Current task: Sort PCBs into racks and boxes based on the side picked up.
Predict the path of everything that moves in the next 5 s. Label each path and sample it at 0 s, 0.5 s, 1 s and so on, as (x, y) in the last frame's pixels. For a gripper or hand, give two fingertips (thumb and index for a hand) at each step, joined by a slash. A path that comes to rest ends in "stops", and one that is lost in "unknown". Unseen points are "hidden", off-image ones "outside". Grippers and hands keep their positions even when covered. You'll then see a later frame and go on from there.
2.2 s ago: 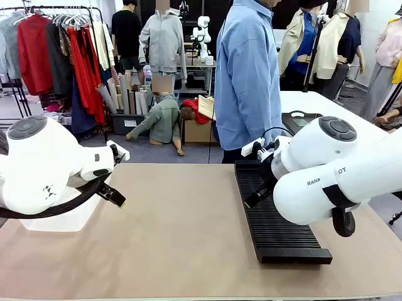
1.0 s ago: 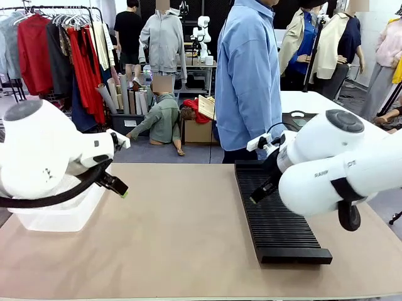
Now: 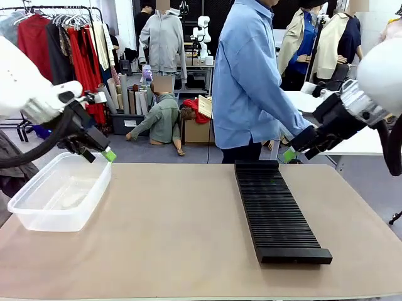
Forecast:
black tray: (304, 122) (296, 112) (263, 118) (215, 129) (184, 136) (181, 139) (192, 139) (193, 139) (192, 139) (187, 140) (186, 139)
green circuit board: hidden (293, 117) (247, 121) (193, 131) (166, 138) (165, 139) (174, 135) (179, 125) (182, 122) (179, 144) (178, 139)
green circuit board: hidden (291, 110) (266, 117) (223, 128) (199, 135) (197, 138) (207, 139) (208, 139) (208, 139) (203, 139) (201, 138)
hand on the left: outside (286, 119)/(282, 124) (228, 119)/(226, 125) (169, 124)/(166, 129) (160, 128)/(144, 132) (175, 134)/(154, 138) (177, 132)/(163, 133) (183, 119)/(171, 123) (187, 113)/(177, 119) (184, 133)/(173, 139) (183, 129)/(172, 135)
hand on the right: outside (298, 98)/(293, 102) (286, 108)/(283, 112) (248, 123)/(252, 128) (225, 130)/(228, 138) (225, 133)/(227, 142) (234, 133)/(237, 142) (235, 133)/(238, 143) (235, 133)/(238, 143) (229, 132)/(231, 142) (227, 131)/(230, 140)
robot's left gripper: (114, 160)/(95, 160) (85, 140)/(71, 150) (68, 140)/(62, 155) (60, 142)/(57, 157) stops
robot's right gripper: (307, 158)/(286, 158) (317, 155)/(308, 145) (325, 159)/(324, 145) (327, 157)/(328, 141) stops

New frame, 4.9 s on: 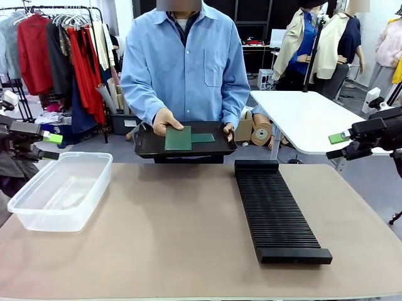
green circuit board: (178, 138) (178, 141) (175, 145) (174, 147) (173, 150) (170, 152) (167, 155) stops
hand on the left: (183, 128)/(172, 134) (183, 131)/(171, 137) (181, 135)/(169, 140) (180, 137)/(168, 141) (178, 139)/(166, 143) (175, 141)/(164, 144) (173, 144)/(161, 146) (171, 146)/(159, 148) stops
hand on the right: (226, 131)/(229, 140) (229, 133)/(232, 142) (231, 135)/(234, 145) (233, 136)/(235, 146) stops
robot's left gripper: (61, 141)/(58, 156) (71, 134)/(79, 154) (101, 144)/(106, 164) (122, 143)/(127, 163) (136, 140)/(140, 160) (155, 143)/(157, 162) (166, 146)/(167, 162) (168, 148)/(169, 160) (170, 153)/(170, 157) stops

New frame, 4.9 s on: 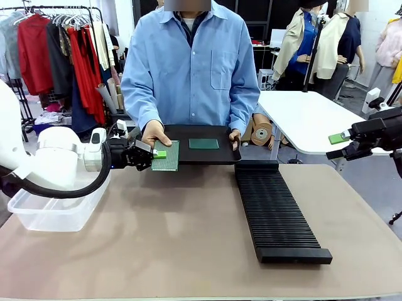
green circuit board: (165, 156) (165, 156) (165, 156) (165, 156) (162, 154) (141, 150) (102, 153) (77, 160) (74, 172) (76, 181) (78, 187)
hand on the left: (170, 144)/(158, 147) (170, 140)/(156, 146) (142, 139)/(129, 138) (143, 137)/(134, 139) stops
hand on the right: (232, 137)/(234, 149) (231, 136)/(234, 147) (230, 135)/(234, 145) (231, 132)/(235, 142) (230, 134)/(233, 143) (231, 136)/(234, 146) (232, 138)/(234, 147) (232, 138)/(234, 147) (231, 138)/(234, 147) (228, 137)/(234, 146) (215, 136)/(227, 144)
robot's left gripper: (170, 156)/(170, 156) (170, 156)/(170, 156) (170, 156)/(170, 156) (170, 156)/(170, 156) (169, 156)/(169, 156) (147, 149)/(146, 150) (107, 151)/(107, 151) (79, 159)/(78, 159) (73, 175)/(73, 176) (78, 182)/(78, 182) (81, 188)/(80, 188)

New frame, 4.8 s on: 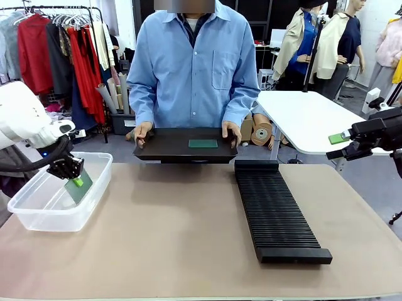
green circuit board: (79, 186) (77, 190) (75, 191) (73, 199) stops
green circuit board: (203, 144) (201, 143) (200, 142) (202, 142) (200, 138) (207, 139) (204, 139) (205, 141) (204, 142) (200, 132) (193, 133)
hand on the right: (225, 136)/(234, 145) (200, 135)/(216, 143) (188, 135)/(207, 142) (193, 137)/(217, 142) (199, 135)/(211, 137) (207, 134)/(215, 135) (206, 132)/(210, 135) (207, 135)/(200, 131) (204, 135)/(198, 132) (197, 125)/(192, 123) (190, 125)/(183, 122)
robot's left gripper: (81, 187)/(80, 187) (82, 188)/(78, 188) (86, 184)/(71, 187) (86, 175)/(63, 178) (86, 174)/(64, 176) (89, 172)/(66, 176) (94, 139)/(83, 155) (83, 120)/(87, 143) (87, 122)/(91, 144) stops

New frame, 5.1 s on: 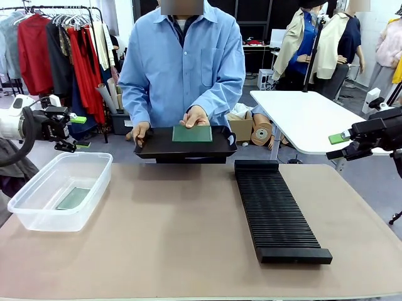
green circuit board: (192, 134) (191, 135) (190, 136) (193, 136) (196, 136) (200, 137) (203, 138) (205, 139) stops
hand on the right: (188, 126)/(182, 123) (187, 127)/(180, 124) (187, 128)/(180, 125) (190, 128)/(183, 125) (194, 128)/(187, 125) (197, 129)/(190, 126) (200, 130)/(192, 126) (202, 130)/(194, 127) stops
robot's right gripper: (327, 157)/(329, 141) (327, 157)/(329, 141) (309, 151)/(313, 133) (283, 146)/(287, 127) (262, 144)/(264, 125) (247, 148)/(248, 129) (234, 146)/(234, 127) (223, 142)/(223, 124) (216, 144)/(216, 126) (214, 141)/(213, 126) (211, 137)/(211, 130)

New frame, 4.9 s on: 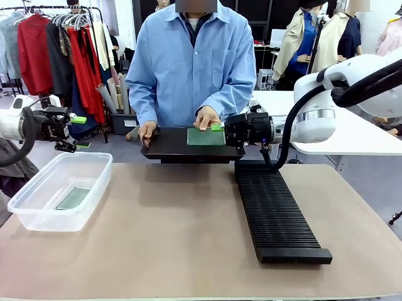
black tray: (193, 144) (192, 144) (192, 145) (191, 145) (187, 144) (181, 144) (177, 143) (176, 141) (177, 142) (179, 142) (181, 143)
green circuit board: (206, 137) (205, 134) (205, 135) (205, 135) (205, 135) (205, 135) (205, 135) (206, 135) (213, 134) (233, 135) (255, 145)
hand on the left: (148, 136)/(141, 140) (148, 137)/(141, 142) (147, 138)/(140, 142) (146, 138)/(139, 142) (142, 137)/(136, 141) (137, 136)/(131, 140) (134, 135)/(127, 139) (133, 133)/(127, 137) (135, 134)/(129, 138) (137, 134)/(130, 138) (139, 134)/(132, 138)
hand on the right: (202, 129)/(195, 125) (202, 125)/(194, 122) (202, 126)/(194, 122) (202, 126)/(194, 122) (217, 124)/(226, 127) (218, 128)/(225, 136) (219, 131)/(223, 143) (218, 129)/(223, 143) (220, 132)/(224, 146) (224, 135)/(226, 146) (229, 137)/(231, 145)
robot's right gripper: (212, 138)/(211, 128) (210, 134)/(210, 134) (210, 135)/(210, 134) (210, 135)/(210, 134) (210, 135)/(210, 134) (210, 135)/(210, 134) (210, 135)/(210, 134) (210, 135)/(210, 134) (215, 133)/(215, 133) (240, 135)/(240, 135) (263, 147)/(263, 147)

